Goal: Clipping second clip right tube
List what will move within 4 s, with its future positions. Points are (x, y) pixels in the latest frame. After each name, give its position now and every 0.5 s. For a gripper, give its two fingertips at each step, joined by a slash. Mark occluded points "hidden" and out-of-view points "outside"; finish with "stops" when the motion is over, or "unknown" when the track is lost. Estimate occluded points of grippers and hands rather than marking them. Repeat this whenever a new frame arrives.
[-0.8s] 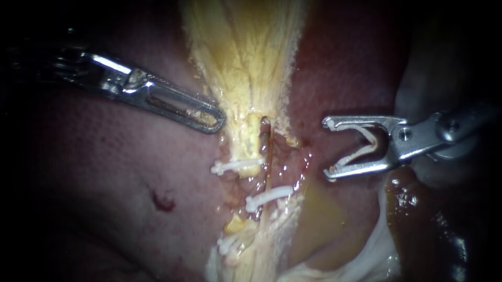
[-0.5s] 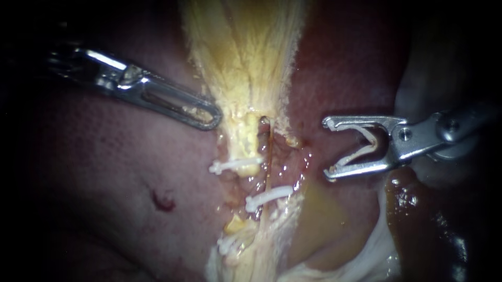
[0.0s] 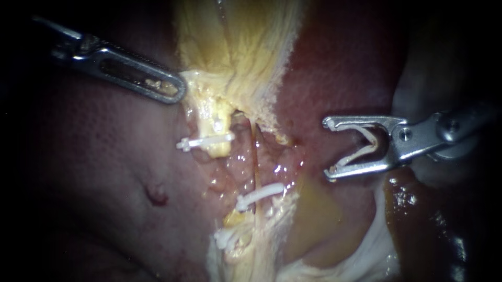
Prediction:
white surgical clip: (355, 146) (335, 161) (310, 167) (286, 173) (270, 184) (264, 193) (263, 208) stops
right gripper: (325, 122)/(326, 175) (306, 139)/(306, 189) (284, 148)/(282, 192) (264, 156)/(259, 196) (245, 167)/(243, 209) (238, 178)/(239, 220) (235, 196)/(239, 239) (234, 202)/(238, 240) (233, 209)/(236, 225)

